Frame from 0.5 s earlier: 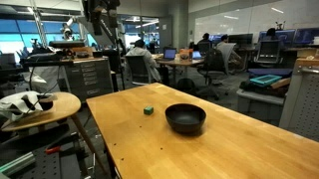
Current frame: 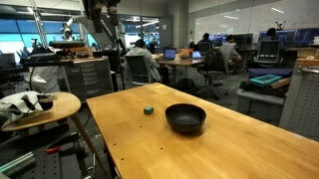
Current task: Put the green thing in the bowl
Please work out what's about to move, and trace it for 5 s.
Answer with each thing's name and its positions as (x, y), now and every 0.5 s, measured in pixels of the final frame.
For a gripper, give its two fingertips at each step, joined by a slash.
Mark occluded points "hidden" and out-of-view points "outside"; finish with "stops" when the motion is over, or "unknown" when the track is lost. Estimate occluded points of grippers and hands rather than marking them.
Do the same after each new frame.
gripper: (115, 24)/(100, 32) (116, 27)/(101, 35) (122, 43)/(106, 47) (125, 63)/(109, 64) (131, 79)/(115, 81) (137, 92)/(121, 92) (145, 101)/(130, 100) (151, 106)/(137, 104) (155, 110)/(142, 108) (153, 112)/(145, 110) (153, 109)/(148, 108)

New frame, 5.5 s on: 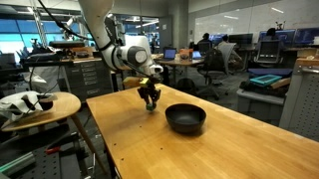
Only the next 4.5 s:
green block: (151, 107) (157, 96) (166, 87) (177, 93) (179, 103) (181, 112) (186, 119) (187, 121) stops
gripper: (155, 106)/(149, 105) (161, 95)/(155, 95) (171, 86)/(165, 86) (185, 91)/(178, 91) (184, 104)/(178, 102) (185, 114)/(180, 111) (191, 121)/(183, 115) (197, 115)/(186, 107) (194, 107)/(183, 101) (182, 89)/(171, 87)

